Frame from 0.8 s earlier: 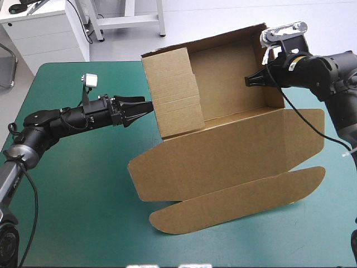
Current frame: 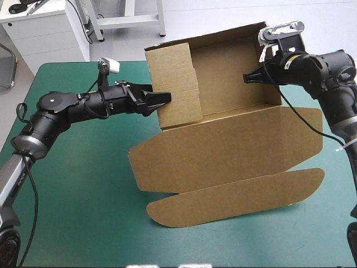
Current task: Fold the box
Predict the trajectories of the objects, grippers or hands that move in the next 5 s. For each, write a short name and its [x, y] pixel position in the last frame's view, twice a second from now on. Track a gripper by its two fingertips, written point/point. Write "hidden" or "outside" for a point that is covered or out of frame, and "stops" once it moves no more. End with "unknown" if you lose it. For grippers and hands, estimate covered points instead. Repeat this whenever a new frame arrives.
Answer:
brown cardboard box: [223, 128] [214, 118] [215, 120] [210, 141] [205, 161] [201, 178] [200, 182] stops
left gripper: [171, 94]/[171, 100] [172, 81]/[172, 86] [167, 76]/[167, 80] [160, 93]/[161, 96] [153, 111]/[155, 112] [148, 126]/[151, 126] [149, 129]/[153, 129] [143, 116]/[163, 119] [131, 108]/[150, 113] [112, 147]/[126, 157] [102, 187]/[114, 199]
right gripper: [260, 70]/[264, 69] [259, 68]/[264, 67] [259, 68]/[264, 68] [252, 88]/[256, 87] [245, 107]/[249, 106] [238, 123]/[242, 123] [235, 128]/[242, 127] [226, 126]/[252, 123] [225, 123]/[258, 119] [227, 120]/[260, 115] [226, 126]/[256, 121]

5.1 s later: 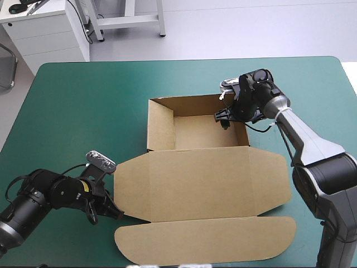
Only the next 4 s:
brown cardboard box: [202, 181] [203, 182] [238, 150] [282, 135] [291, 134] [292, 131] stops
left gripper: [100, 195]/[113, 207] [100, 195]/[113, 207] [100, 194]/[112, 206] [99, 192]/[111, 204] [102, 187]/[114, 200] [103, 186]/[114, 198] [114, 184]/[116, 187] [103, 200]/[105, 203] [98, 210]/[101, 212]
right gripper: [225, 128]/[254, 123] [236, 125]/[241, 124] [275, 93]/[279, 93] [328, 83]/[332, 84] [346, 92]/[351, 93] [336, 87]/[355, 97] [302, 95]/[331, 97] [288, 166]/[318, 162] [284, 199]/[315, 192]

